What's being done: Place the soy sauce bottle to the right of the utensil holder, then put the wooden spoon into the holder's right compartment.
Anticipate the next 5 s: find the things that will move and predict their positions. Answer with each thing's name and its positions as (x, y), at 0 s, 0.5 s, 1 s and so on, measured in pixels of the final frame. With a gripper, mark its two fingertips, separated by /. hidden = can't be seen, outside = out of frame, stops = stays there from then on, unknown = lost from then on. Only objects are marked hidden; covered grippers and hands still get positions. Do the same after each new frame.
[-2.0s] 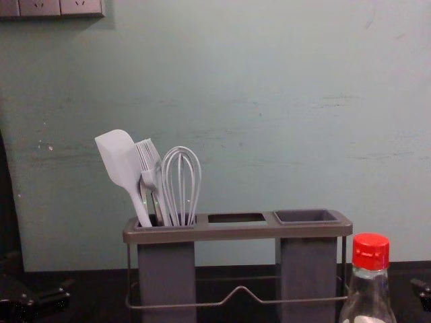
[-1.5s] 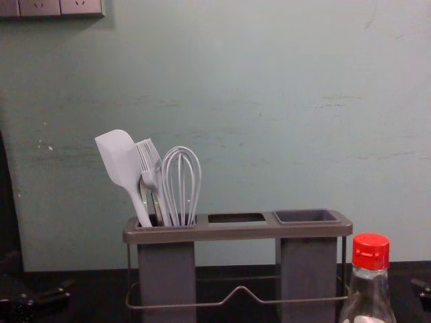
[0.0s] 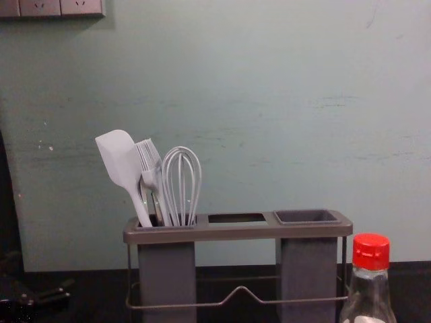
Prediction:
soy sauce bottle with red cap: (368, 289) (368, 289) (368, 289) (368, 289) (372, 288) (393, 279) (414, 271) (403, 268) (393, 268) (384, 271) (382, 271)
right gripper: outside outside (340, 274)/(386, 242) (334, 268)/(373, 241) (341, 259)/(376, 242) (370, 240)/(404, 227) (397, 225)/(427, 216) (384, 218)/(413, 210) (373, 214)/(401, 205) (362, 212)/(392, 200) (378, 196)/(420, 176)

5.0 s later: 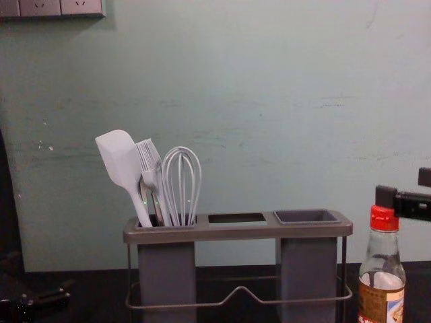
right gripper: (378, 196)/(420, 176) (386, 256)/(422, 242) (373, 312)/(409, 306) outside outside outside outside outside outside outside outside

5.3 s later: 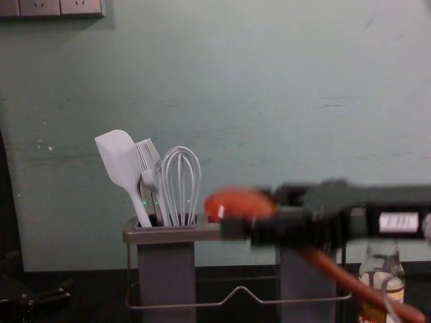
wooden spoon: (305, 248) (319, 164) (299, 116) (278, 108) (277, 118) (278, 131) (282, 151) (287, 171) (293, 194) (288, 234) (288, 234)
right gripper: (224, 227)/(255, 198) (257, 94)/(275, 92) (253, 41)/(271, 40) (238, 38)/(257, 40) (239, 50)/(259, 49) (240, 65)/(261, 63) (244, 87)/(265, 85) (248, 108)/(270, 106) (256, 121)/(280, 123) (258, 119)/(288, 133) (294, 145)/(335, 151)

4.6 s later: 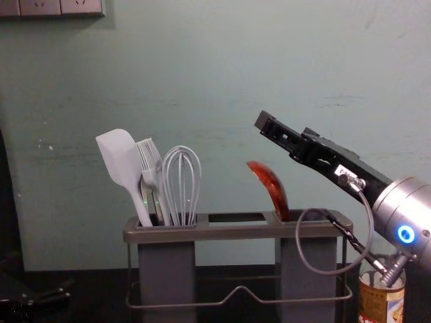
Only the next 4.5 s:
right gripper: (258, 118)/(288, 133) (303, 151)/(347, 156) (331, 171)/(383, 170) outside outside (403, 257)/(430, 246) stops

